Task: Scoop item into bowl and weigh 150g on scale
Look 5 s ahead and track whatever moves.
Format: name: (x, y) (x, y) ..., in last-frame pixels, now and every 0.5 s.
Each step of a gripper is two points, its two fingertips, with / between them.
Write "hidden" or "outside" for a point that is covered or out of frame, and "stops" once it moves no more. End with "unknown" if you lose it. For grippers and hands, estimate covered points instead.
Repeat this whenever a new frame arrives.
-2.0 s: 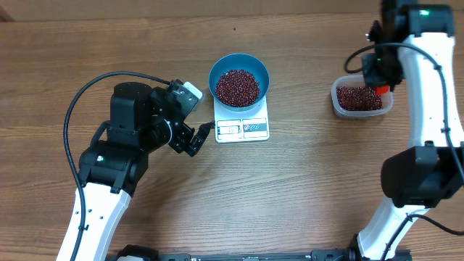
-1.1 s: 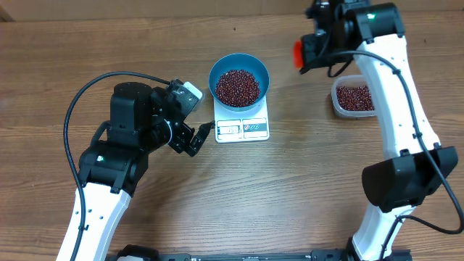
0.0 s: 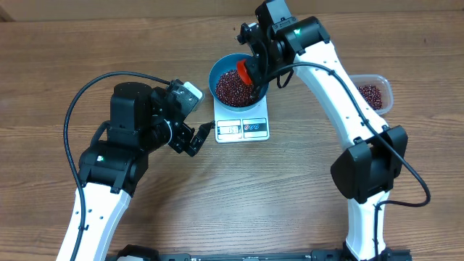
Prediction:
red scoop with blue handle: (247, 72) (247, 73) (246, 74) (246, 77) (241, 81) (246, 71) (250, 66) (247, 68) (248, 67) (251, 64) (245, 67)
robot's right gripper: (253, 76)/(253, 76) (253, 79)/(253, 79) (253, 78)/(253, 78) (252, 81)/(252, 81) (246, 86)/(246, 86) (252, 75)/(252, 75) (254, 71)/(254, 71) (252, 75)/(252, 75) (252, 73)/(252, 73) (257, 67)/(257, 67) (255, 76)/(255, 76)

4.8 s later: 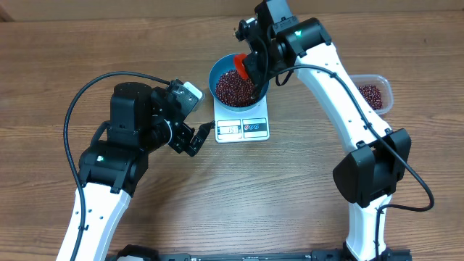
red scoop with blue handle: (245, 65) (246, 68) (246, 70) (244, 71) (241, 76) (241, 78) (243, 75) (246, 71) (250, 68) stops
robot's right gripper: (252, 71)/(252, 71) (255, 78)/(255, 78) (250, 74)/(250, 74) (249, 78)/(249, 78) (247, 83)/(247, 83) (247, 85)/(247, 85) (249, 79)/(249, 79) (252, 77)/(252, 77) stops

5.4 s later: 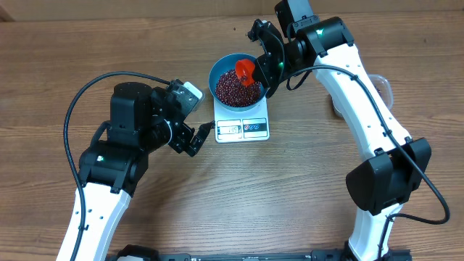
red scoop with blue handle: (250, 71) (252, 70) (251, 69) (270, 63) (293, 55) (319, 53) (350, 73) (374, 87) (370, 84) (365, 87) (366, 104)
robot's right gripper: (256, 76)/(256, 76) (258, 75)/(258, 75) (257, 77)/(257, 77) (255, 78)/(255, 78) (264, 70)/(264, 70) (346, 55)/(346, 55) (377, 83)/(377, 83) (375, 86)/(375, 86) (376, 80)/(376, 80) (361, 87)/(361, 87) (353, 79)/(370, 103)

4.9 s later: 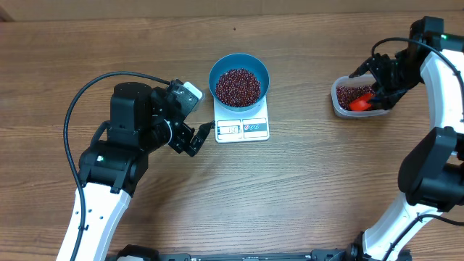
robot's right gripper: (352, 78)/(369, 102) (350, 87)/(372, 113) (348, 100)/(374, 124) (372, 96)/(399, 122) (396, 60)/(426, 88) (393, 53)/(421, 81) (393, 43)/(418, 72) (406, 14)/(430, 44) (405, 36)/(436, 59) (438, 50)/outside (377, 93)/(424, 93)

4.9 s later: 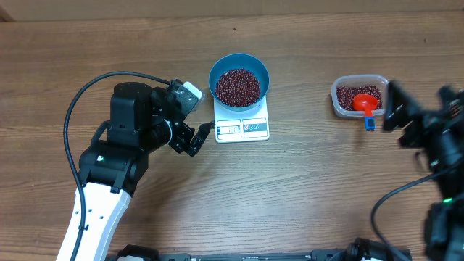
robot's left gripper: (181, 98)/(212, 124) (181, 98)/(213, 124) (181, 98)/(213, 124) (181, 98)/(213, 124) (181, 98)/(213, 124) (181, 98)/(213, 124) (181, 98)/(213, 124) (181, 99)/(212, 125) (161, 110)/(199, 134) (136, 136)/(178, 147) (131, 145)/(172, 153)
robot's right gripper: (391, 85)/(439, 87) (344, 117)/(386, 115) (339, 136)/(379, 133) (336, 144)/(374, 141) stops

